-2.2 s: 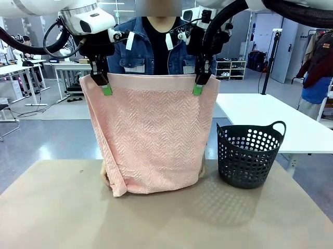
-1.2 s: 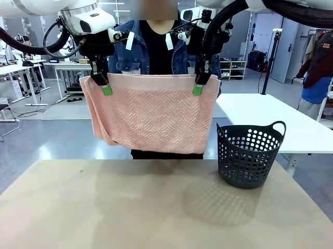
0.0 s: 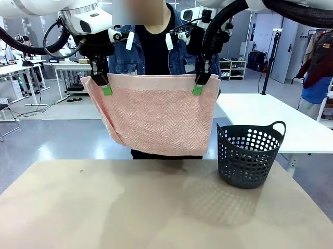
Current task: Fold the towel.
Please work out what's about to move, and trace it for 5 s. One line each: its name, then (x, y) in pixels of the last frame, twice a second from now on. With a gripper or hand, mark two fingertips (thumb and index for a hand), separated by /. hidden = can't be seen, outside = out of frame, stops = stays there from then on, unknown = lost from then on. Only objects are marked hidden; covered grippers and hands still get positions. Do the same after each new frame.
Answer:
pink towel: (154, 113) (153, 114) (153, 116) (153, 114) (153, 109) (152, 108) stops
hand on the left: outside outside (120, 146)/(122, 156) (118, 144)/(123, 151) (117, 131)/(122, 136) outside (89, 72)/(85, 79) (87, 74)/(91, 82) (86, 75)/(95, 85) stops
hand on the right: outside outside outside outside (203, 127)/(204, 133) outside (214, 74)/(219, 81) (215, 76)/(214, 83) (215, 79)/(210, 85) stops
robot's left gripper: (110, 94)/(110, 93) (110, 94)/(110, 93) (110, 94)/(110, 93) (110, 94)/(110, 93) (110, 94)/(110, 93) (110, 94)/(110, 93) (110, 94)/(110, 93) (110, 94)/(110, 93) (110, 94)/(110, 93) (110, 94)/(110, 93) (107, 97)/(110, 86)

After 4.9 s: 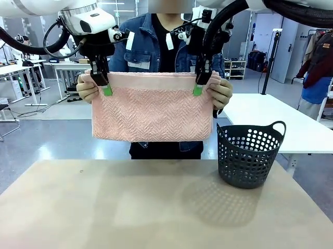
pink towel: (151, 106) (153, 106) (154, 107) (152, 123) (146, 156) (143, 191) (135, 189) (153, 187) (159, 193) (152, 203) (149, 211)
hand on the left: (86, 76)/(95, 85) (88, 77)/(97, 85) (89, 80)/(99, 88) (91, 103)/(95, 110) (100, 145)/(89, 150) (109, 179)/(94, 182) (98, 173)/(81, 186) (158, 165)/(149, 177) (156, 162)/(154, 172) (112, 145)/(113, 147) (115, 156)/(113, 158)
hand on the right: (216, 79)/(210, 86) (216, 80)/(209, 87) (216, 83)/(209, 90) (209, 105)/(205, 112) (193, 146)/(199, 153) (185, 180)/(196, 183) (175, 172)/(185, 179) (180, 173)/(186, 179) (177, 176)/(185, 184) (169, 183)/(180, 191) (180, 168)/(185, 179)
robot's left gripper: (108, 97)/(110, 87) (107, 96)/(110, 83) (96, 75)/(95, 64) (24, 44)/(19, 39) outside stops
robot's right gripper: (196, 92)/(197, 95) (198, 84)/(200, 95) (209, 64)/(209, 73) (278, 34)/(276, 38) (321, 39)/(313, 41) stops

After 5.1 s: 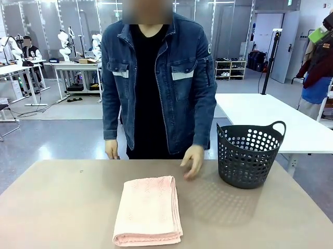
black perforated basket: (248, 156) (243, 153) (239, 149) (239, 140) (246, 123) (253, 105) (257, 99) stops
hand on the left: (116, 158)/(112, 160) (127, 158)/(123, 160) (138, 158)/(134, 160) (155, 155)/(151, 158) (183, 150)/(178, 153) (211, 144)/(205, 147) (219, 143)/(211, 146) (217, 145)/(209, 148) (221, 148)/(213, 151) (216, 155)/(209, 158) (216, 152)/(209, 156)
hand on the right: (182, 165)/(186, 177) (201, 151)/(206, 157) (220, 136)/(227, 137) (234, 121)/(239, 121) (238, 106)/(240, 110) (242, 92)/(241, 100) outside outside outside outside outside
robot's left gripper: outside outside outside (1, 58)/outside (46, 113)/(33, 112) (77, 162)/(63, 163) (112, 183)/(97, 188) (125, 195)/(109, 202) (125, 195)/(109, 202) (124, 195)/(107, 203) (131, 201)/(115, 211)

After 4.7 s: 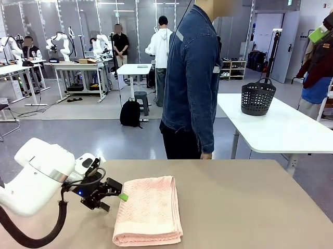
pink towel: (148, 212) (149, 212) (150, 212) (155, 211) (154, 210) (151, 208) (150, 209) (109, 201) (68, 193) (49, 191) (47, 191)
hand on the left: (211, 161)/(205, 164) (220, 146)/(212, 150) (213, 131)/(204, 134) (221, 134)/(215, 137) (223, 135)/(216, 137) (228, 137)/(221, 139) (226, 137)/(219, 140) stops
robot's left gripper: (126, 199)/(109, 208) (134, 202)/(118, 212) (141, 203)/(133, 211) (143, 201)/(136, 208) (140, 202)/(137, 204) (137, 200)/(135, 202) (136, 200)/(134, 202) (95, 189)/(93, 191) (49, 180)/(48, 182) (35, 181)/(30, 185) (33, 176)/(24, 182)

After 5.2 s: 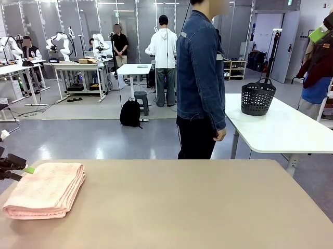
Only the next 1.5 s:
robot's left gripper: (32, 172)/(18, 179) (27, 170)/(13, 175) stops

